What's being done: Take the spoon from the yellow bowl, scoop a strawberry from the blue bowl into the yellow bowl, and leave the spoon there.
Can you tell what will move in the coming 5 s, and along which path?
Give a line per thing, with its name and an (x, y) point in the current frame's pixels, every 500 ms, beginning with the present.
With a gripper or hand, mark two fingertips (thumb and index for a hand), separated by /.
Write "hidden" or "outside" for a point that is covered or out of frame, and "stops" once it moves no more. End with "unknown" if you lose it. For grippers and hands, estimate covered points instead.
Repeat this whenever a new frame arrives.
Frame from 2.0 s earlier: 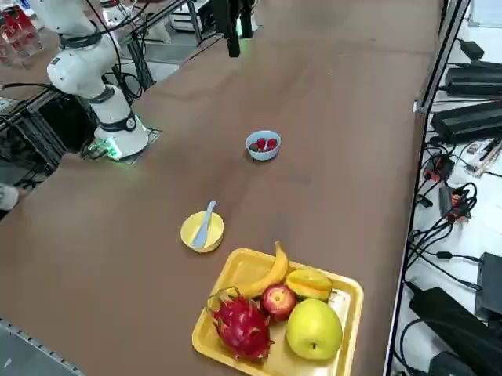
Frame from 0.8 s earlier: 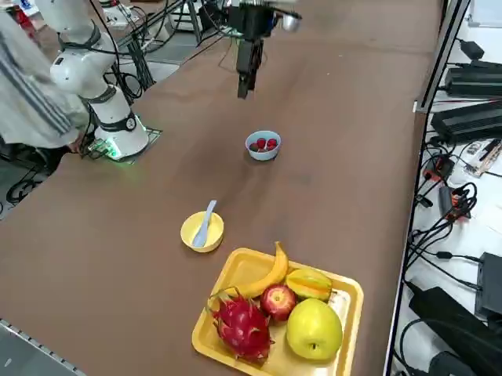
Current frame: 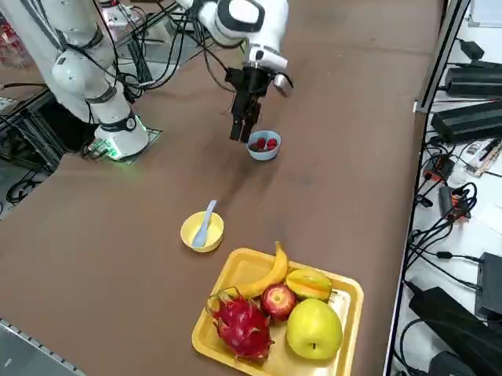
light blue spoon: (203, 226) (203, 226) (203, 226) (203, 226) (203, 226) (203, 226) (203, 226) (203, 227) (204, 227) (213, 212) (225, 192)
human hand: outside outside outside (141, 94)/(135, 100) outside outside outside (148, 86)/(142, 93) (148, 85)/(143, 93) outside outside
gripper: (234, 139)/(244, 142) (226, 161)/(237, 168) (222, 182)/(233, 191) (215, 194)/(225, 203) (210, 200)/(218, 210) (207, 205)/(214, 213) (207, 206)/(212, 213) (206, 207)/(210, 212) (207, 209)/(209, 211) (212, 206)/(213, 208) (224, 189)/(225, 191)

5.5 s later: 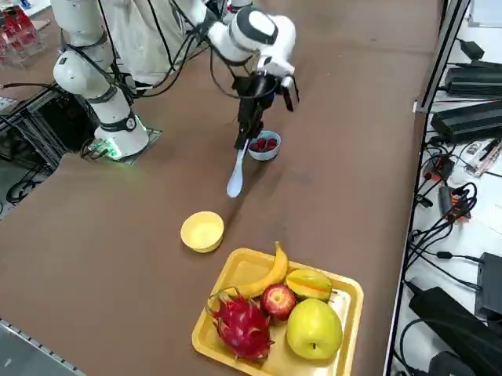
light blue spoon: (238, 172) (250, 146) (262, 121) (268, 115) (271, 116) (271, 117) (269, 118) (268, 121) (267, 125) (266, 129) (264, 131)
gripper: (239, 151)/(240, 153) (258, 116)/(259, 117) (263, 101)/(265, 101) (268, 102)/(270, 101) (270, 104)/(272, 103) (268, 109)/(270, 108) (265, 108)/(268, 108) (263, 113)/(266, 113) (265, 116)/(268, 116) (261, 119)/(264, 118) (259, 122)/(261, 121)

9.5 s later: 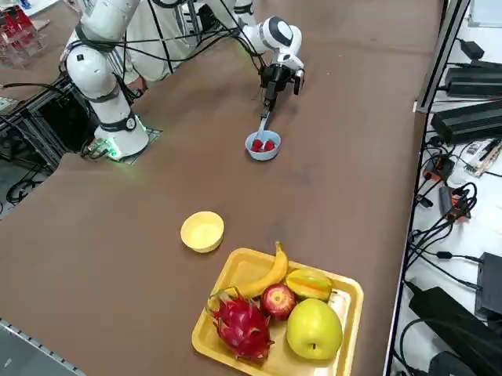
light blue spoon: (261, 131) (261, 131) (261, 130) (260, 130) (260, 128) (260, 125) (261, 121) (254, 131) (245, 145) (222, 181) (214, 197)
red strawberry: (257, 143) (258, 142) (258, 142) (258, 141) (257, 139) (257, 135) (257, 131) (250, 141) (239, 156) (214, 195) (207, 210)
gripper: (263, 118)/(264, 120) (262, 121)/(262, 122) (264, 116)/(264, 118) (263, 115)/(263, 117) (263, 114)/(263, 117) (264, 110)/(264, 113) (265, 106)/(265, 109) (265, 106)/(265, 109) (252, 127)/(252, 129) (229, 166)/(229, 168) (221, 182)/(221, 183)

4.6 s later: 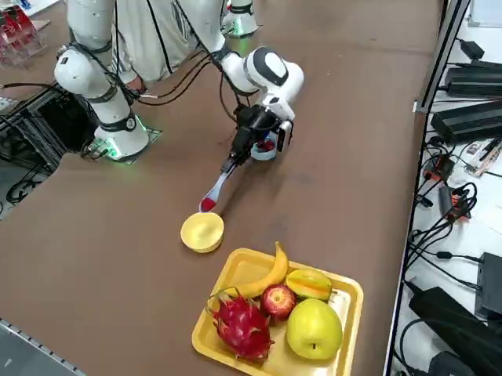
light blue spoon: (216, 190) (213, 200) (211, 209) (209, 213) (208, 212) (207, 211) (209, 216) (211, 220) (212, 224) stops
red strawberry: (208, 204) (206, 212) (205, 219) (205, 226) (207, 232) (209, 239) stops
gripper: (224, 172)/(225, 173) (221, 184)/(220, 185) (223, 195)/(222, 195) (225, 199)/(223, 198) (228, 198)/(226, 198) (224, 195)/(222, 194) (218, 200)/(218, 201) (220, 201)/(220, 204) (224, 197)/(227, 205) (239, 178)/(247, 183) (248, 142)/(259, 142)

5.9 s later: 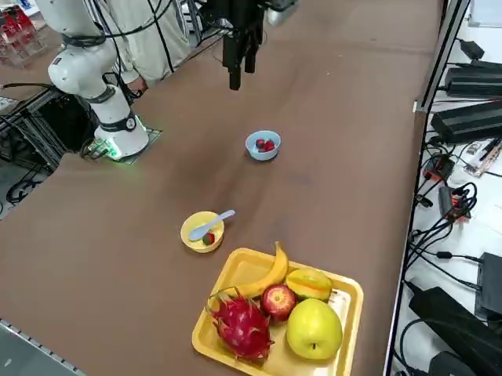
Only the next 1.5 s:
gripper: (235, 89)/(250, 74) (225, 59)/(240, 41) (220, 47)/(236, 28) (220, 46)/(236, 28)

